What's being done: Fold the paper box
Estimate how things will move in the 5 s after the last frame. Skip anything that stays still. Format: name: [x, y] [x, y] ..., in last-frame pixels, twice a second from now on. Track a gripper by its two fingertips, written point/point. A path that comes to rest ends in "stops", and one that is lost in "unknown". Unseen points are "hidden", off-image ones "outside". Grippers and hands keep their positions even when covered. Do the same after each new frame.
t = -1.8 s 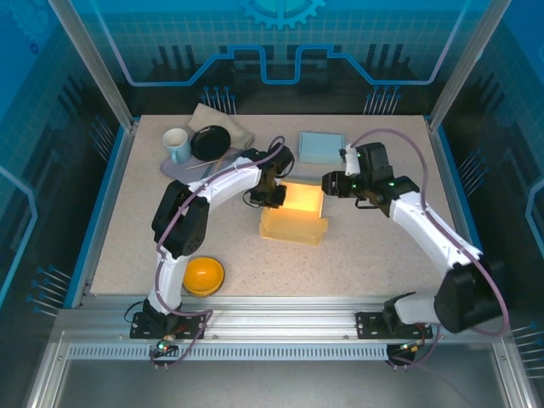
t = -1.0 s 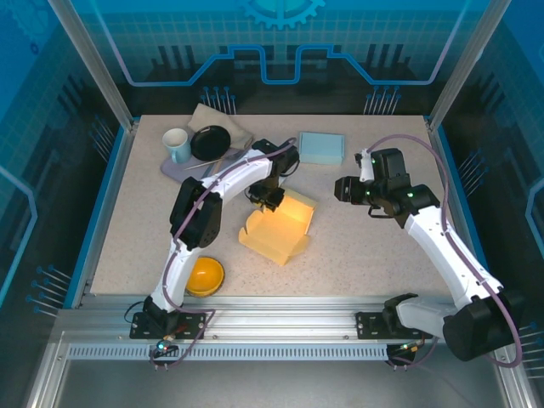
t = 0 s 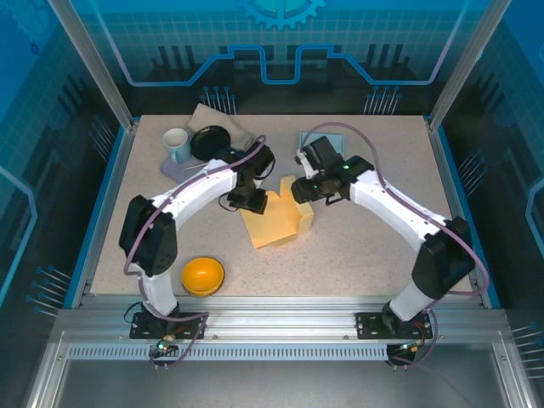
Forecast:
yellow paper box: [279, 215] [279, 215] [278, 214] [275, 213] [275, 213] [276, 210] [277, 207] [277, 201] [279, 193] [268, 205] [273, 209]
robot's left gripper: [244, 207]/[257, 211] [229, 222]/[242, 221] [231, 219]/[244, 217] [230, 222]/[243, 220] [229, 221]/[242, 219] [229, 223]/[242, 220] [232, 225]/[246, 221] [246, 217]/[257, 211] [252, 193]/[252, 193] [247, 194]/[247, 194] [249, 198]/[249, 198]
robot's right gripper: [299, 193]/[313, 188] [300, 193]/[314, 187] [305, 196]/[319, 192] [302, 197]/[315, 194] [302, 194]/[315, 190] [296, 198]/[309, 195] [313, 197]/[326, 196] [314, 205]/[327, 205] [316, 205]/[329, 205] [320, 175]/[336, 170] [304, 175]/[314, 166]

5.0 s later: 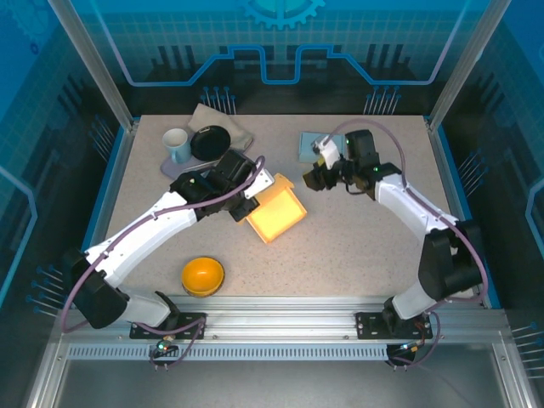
yellow paper box: [273, 209] [276, 209] [279, 210] [281, 208] [284, 209] [287, 215] [280, 214] [275, 204] [276, 206] [275, 208] [276, 211]
robot's left gripper: [249, 198]/[249, 198] [251, 188]/[251, 188] [254, 194]/[254, 195] [257, 203]/[257, 204] [259, 210]/[259, 210] [260, 209]/[260, 209] [246, 187]/[254, 198] [205, 174]/[228, 171] [220, 177]/[240, 167] [211, 169]/[230, 157] [245, 185]/[263, 172]
robot's right gripper: [304, 176]/[314, 166] [298, 169]/[310, 166] [294, 195]/[301, 185] [291, 197]/[294, 185] [292, 199]/[293, 185] [293, 195]/[293, 189] [294, 197]/[294, 197] [293, 193]/[293, 193] [293, 194]/[293, 194] stops

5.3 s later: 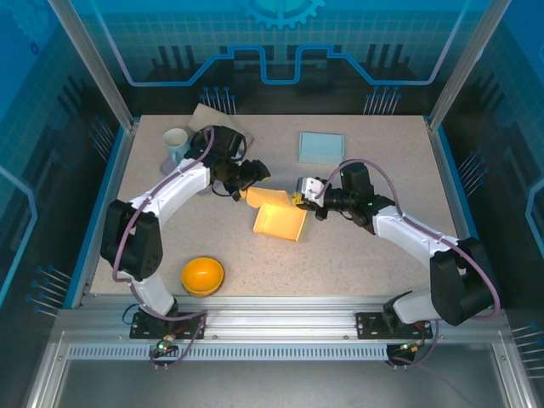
yellow paper box: [278, 213] [273, 221] [269, 228] [269, 230] [267, 229] [265, 231] [265, 232] [269, 228] stops
robot's left gripper: [251, 193]/[267, 180] [253, 197]/[266, 187] [249, 216]/[264, 208] [245, 225]/[260, 217] [241, 229]/[258, 220] [237, 233]/[257, 222] [234, 237]/[256, 226] [234, 238]/[256, 227] [236, 238]/[256, 227] [237, 235]/[262, 221] [241, 229]/[265, 212]
robot's right gripper: [292, 198]/[292, 198] [288, 204]/[288, 204] [288, 222]/[288, 214] [296, 235]/[296, 223] [291, 218]/[299, 208] [289, 226]/[303, 221] [291, 223]/[305, 219] [292, 205]/[306, 201] [289, 220]/[304, 219] [289, 226]/[304, 225] [288, 226]/[303, 225]

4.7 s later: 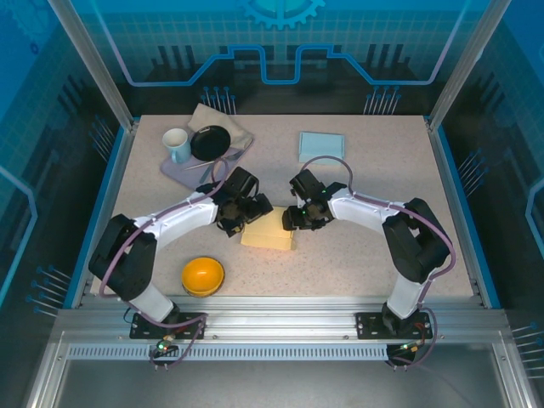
yellow paper box: [269, 228] [268, 227] [268, 227] [271, 224] [276, 221] stops
robot's left gripper: [240, 227]/[265, 212] [241, 229]/[265, 212] [233, 235]/[259, 219] [241, 235]/[265, 219] [246, 233]/[269, 216] [249, 232]/[272, 214] [251, 234]/[272, 215] stops
robot's right gripper: [288, 226]/[303, 225] [288, 226]/[303, 225] [288, 225]/[303, 224] [290, 220]/[304, 218] [295, 214]/[309, 212] [299, 222]/[314, 219] [296, 232]/[310, 230] [294, 232]/[307, 231] stops

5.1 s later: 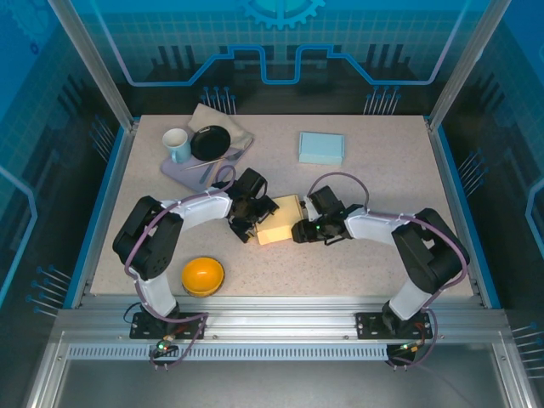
robot's right gripper: [296, 235]/[307, 234] [297, 233]/[308, 231] [297, 234]/[308, 231] [299, 234]/[308, 231] [299, 234]/[309, 230] [302, 232]/[312, 228] [309, 226]/[314, 225] [305, 227]/[307, 226] [303, 227]/[310, 225] [302, 212]/[314, 210] [294, 212]/[303, 211]

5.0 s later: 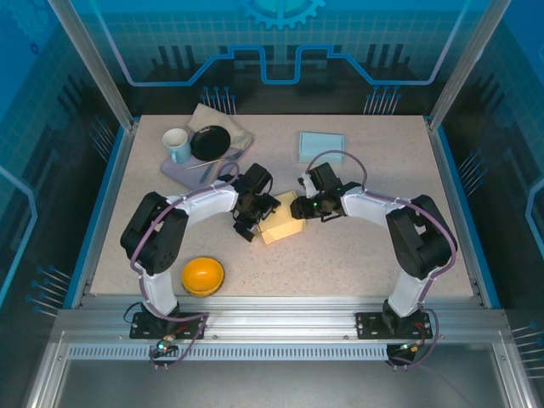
robot's left gripper: [255, 236]/[274, 214] [259, 238]/[276, 215] [261, 236]/[275, 216] [261, 237]/[275, 217] [261, 238]/[275, 218] [261, 238]/[276, 217] [250, 242]/[270, 223] [239, 217]/[262, 202] [244, 217]/[267, 205] [246, 225]/[268, 210] [250, 229]/[271, 213]
robot's right gripper: [294, 212]/[303, 211] [295, 212]/[302, 211] [298, 211]/[301, 211] [296, 211]/[303, 211] [306, 230]/[309, 230] [300, 226]/[302, 226] [308, 217]/[312, 217] [295, 228]/[303, 224] [283, 249]/[293, 241] [280, 254]/[290, 244] [283, 250]/[290, 243]

